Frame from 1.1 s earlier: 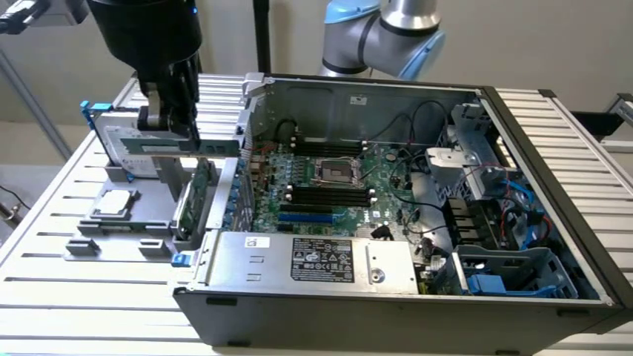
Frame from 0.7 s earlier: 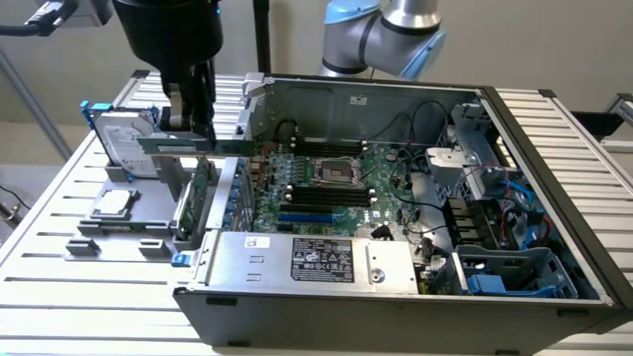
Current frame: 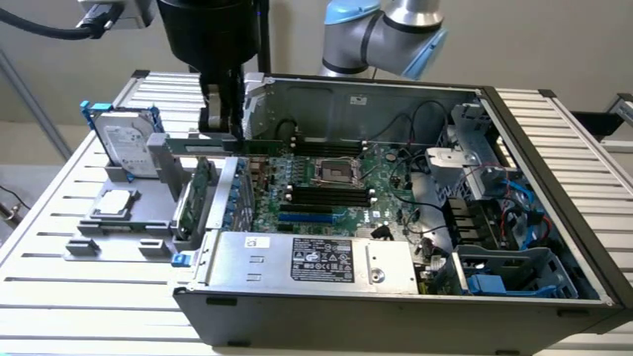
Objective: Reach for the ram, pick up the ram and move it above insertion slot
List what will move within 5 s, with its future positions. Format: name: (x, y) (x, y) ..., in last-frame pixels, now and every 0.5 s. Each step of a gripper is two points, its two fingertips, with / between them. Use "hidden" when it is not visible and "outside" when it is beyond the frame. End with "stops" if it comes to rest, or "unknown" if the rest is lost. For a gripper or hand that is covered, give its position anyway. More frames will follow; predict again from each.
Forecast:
green RAM stick: (226, 148) (245, 147) (263, 145) (276, 140) (290, 136) (303, 131) (313, 127) (320, 123) (324, 120) (328, 118) (329, 116)
gripper: (239, 146)/(239, 148) (259, 146)/(258, 148) (278, 144)/(278, 146) (294, 140)/(294, 142) (306, 135)/(306, 137) (317, 130)/(317, 132) (325, 124)/(326, 126) (331, 121)/(332, 122) (336, 119)/(336, 121) (338, 117)/(338, 119) (339, 115)/(339, 116)

